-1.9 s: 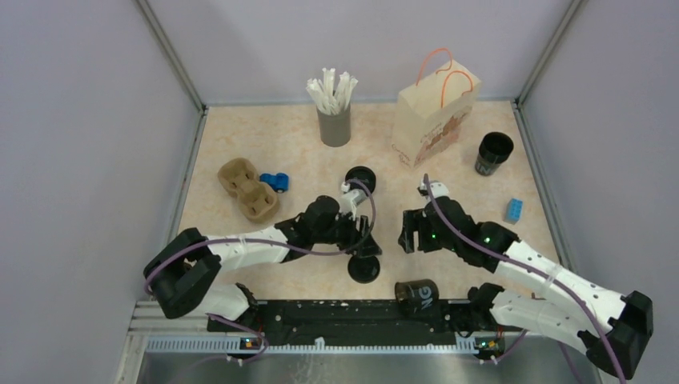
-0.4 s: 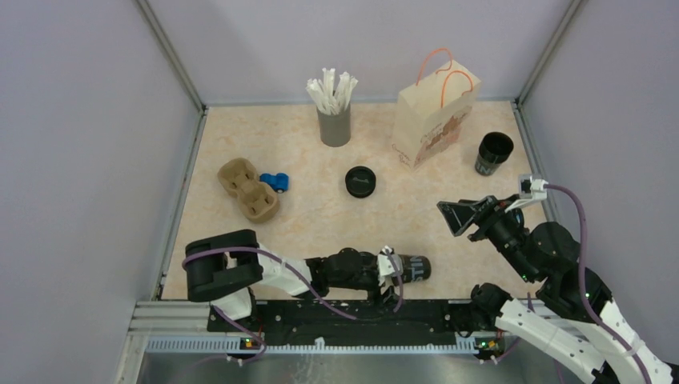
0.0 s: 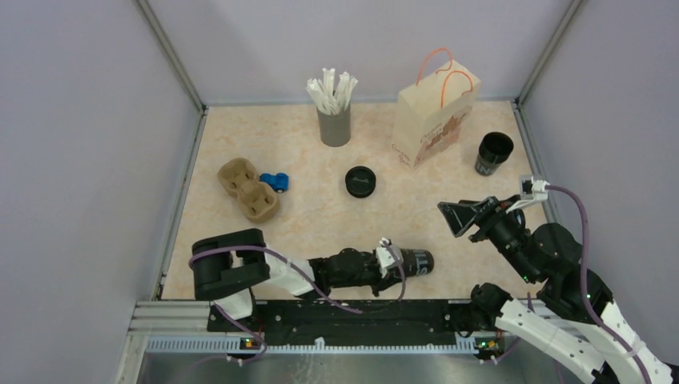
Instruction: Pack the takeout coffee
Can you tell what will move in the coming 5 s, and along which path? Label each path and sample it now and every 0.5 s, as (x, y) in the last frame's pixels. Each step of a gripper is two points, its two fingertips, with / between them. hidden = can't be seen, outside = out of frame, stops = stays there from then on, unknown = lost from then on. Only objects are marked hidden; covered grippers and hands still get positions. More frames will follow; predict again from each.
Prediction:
black printed coffee cup: (414, 263) (388, 222) hidden hidden hidden (358, 228) stops
robot's left gripper: (405, 277)/(406, 278) (379, 234)/(379, 234) (338, 241)/(338, 241) (362, 241)/(362, 241) (363, 240)/(363, 240) (362, 218)/(379, 245) (307, 176)/(339, 188) (289, 198)/(319, 208) (277, 200)/(308, 209) (269, 198)/(300, 206) (268, 198)/(300, 206)
robot's right gripper: (440, 201)/(458, 200) (425, 216)/(444, 215) (408, 230)/(428, 228) (422, 232)/(442, 231) (425, 231)/(445, 230) (424, 230)/(443, 228) (399, 237)/(420, 234) (369, 270)/(394, 258) (350, 269)/(375, 254) stops

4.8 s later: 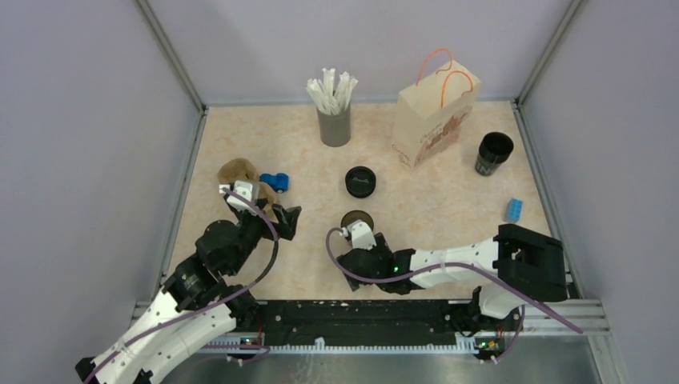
robot's left gripper: (268, 198)/(300, 206) (270, 200)/(301, 207) (297, 212)/(325, 219) (299, 200)/(319, 197) (309, 211)/(325, 208) (320, 218)/(333, 215) (324, 218)/(335, 216) (327, 220)/(337, 218) (335, 223)/(342, 222) stops
robot's right gripper: (351, 273)/(375, 258) (352, 271)/(373, 259) (358, 265)/(379, 250) (356, 230)/(378, 215) (352, 230)/(373, 214) stops

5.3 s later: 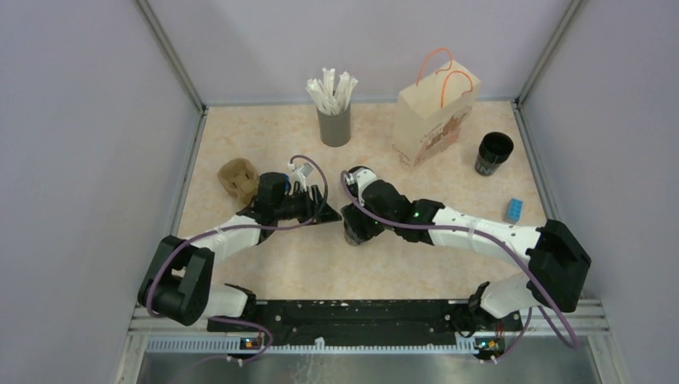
black printed coffee cup: (358, 227) (356, 227) (355, 228) (355, 228) (357, 229) (361, 231) (365, 234) (366, 235) stops
black cup lid: (359, 222) (357, 222) (355, 223) (354, 224) (357, 225) (361, 227) (365, 230) (366, 231) (367, 231) stops
robot's left gripper: (333, 217)/(341, 217) (332, 215)/(343, 214) (333, 214)/(345, 215) (336, 218)/(344, 218) (339, 218)/(346, 219) (347, 219)/(353, 222) (352, 221)/(357, 224) (356, 221)/(360, 225) stops
robot's right gripper: (351, 230)/(372, 215) (348, 230)/(369, 214) (347, 229)/(369, 213) (349, 223)/(370, 209) (360, 211)/(375, 205) (366, 221)/(376, 218) (371, 225)/(377, 223) (376, 228)/(380, 227) (374, 225)/(378, 224) (376, 225)/(385, 223) (380, 217)/(395, 212)

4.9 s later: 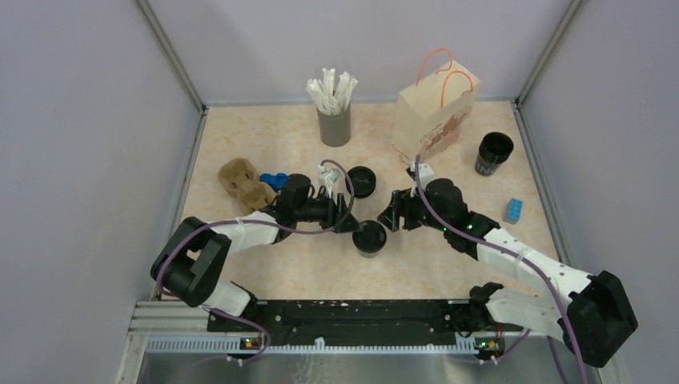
black printed coffee cup: (369, 239) (369, 239) (367, 239) (370, 239) (383, 240) (395, 241) (402, 249) (406, 258) (414, 259) (417, 214) (450, 204)
black cup lid: (369, 236) (369, 236) (367, 236) (373, 236) (392, 237) (410, 238) (418, 247) (422, 255) (428, 262) hidden (459, 201)
robot's left gripper: (354, 224)/(363, 228) (343, 200)/(361, 209) (310, 204)/(333, 216) (295, 208)/(319, 223) (293, 209)/(318, 225) (292, 208)/(317, 224) (296, 214)/(321, 228) (296, 212)/(320, 226) stops
robot's right gripper: (379, 217)/(395, 212) (382, 227)/(394, 222) (377, 228)/(389, 224) (375, 230)/(385, 226) (382, 224)/(387, 223) (391, 213)/(400, 211) (399, 225)/(421, 222) (410, 244)/(426, 243) (415, 243)/(422, 243) (421, 190)/(429, 189) (445, 192)/(451, 189)

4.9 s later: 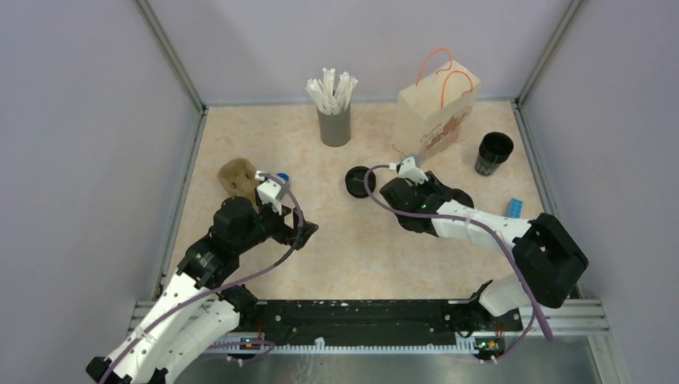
black printed coffee cup: (450, 204) (456, 215) (470, 225) (485, 226) (493, 227) (494, 226) (494, 226) (494, 226) (494, 224) stops
black cup lid: (459, 200) (458, 204) hidden (490, 213) (492, 213) (493, 212) (493, 212) (493, 212) (493, 210) stops
robot's right gripper: (444, 192)/(450, 189) (446, 197)/(452, 194) (448, 201)/(453, 199) (450, 184)/(468, 189) (487, 189)/(495, 201) (498, 193)/(500, 206) (497, 196)/(499, 210) (496, 204)/(497, 213) (490, 202)/(491, 205) (483, 174)/(489, 186) (481, 175)/(509, 189)

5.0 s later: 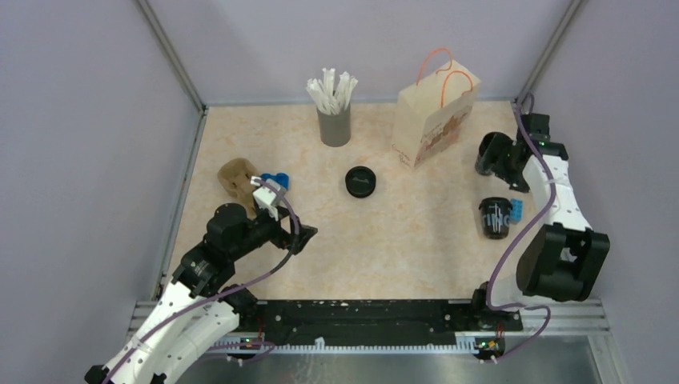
black printed coffee cup: (495, 220) (495, 220) (490, 217) (476, 210) (446, 194) (430, 184) (419, 191) (414, 200) (412, 202) (406, 198) (401, 197)
black cup lid: (495, 206) (495, 206) (492, 203) (479, 196) (450, 182) (433, 172) (420, 181) (415, 191) (412, 192) (405, 187) (401, 188)
robot's left gripper: (293, 211)/(317, 228) (295, 212)/(318, 230) (294, 212)/(318, 231) (294, 212)/(317, 231) (317, 209)/(338, 215) (367, 177)/(381, 174) (382, 183)/(395, 180) (384, 185)/(397, 183) (386, 188)/(398, 187) (383, 192)/(396, 192) (366, 186)/(380, 185)
robot's right gripper: (482, 172)/(509, 186) (481, 201)/(511, 211) (475, 212)/(504, 216) (474, 214)/(496, 216) (440, 193)/(457, 193) (421, 191)/(439, 183) (415, 194)/(433, 189) (410, 209)/(430, 205) (403, 213)/(427, 207) (404, 214)/(427, 209) (393, 194)/(419, 191)

